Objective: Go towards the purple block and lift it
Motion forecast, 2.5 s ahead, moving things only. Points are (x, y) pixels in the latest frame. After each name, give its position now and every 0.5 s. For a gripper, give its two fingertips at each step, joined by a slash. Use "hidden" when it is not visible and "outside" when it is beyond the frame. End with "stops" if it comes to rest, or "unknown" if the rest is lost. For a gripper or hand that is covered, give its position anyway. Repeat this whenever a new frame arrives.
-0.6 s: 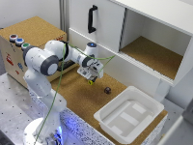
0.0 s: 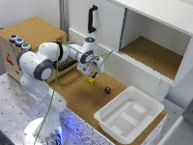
gripper: (98, 73)/(90, 68) (102, 74)/(94, 69) (106, 81)/(98, 76) (110, 89)/(102, 84) (112, 91)/(104, 86) (112, 90)/(104, 85)

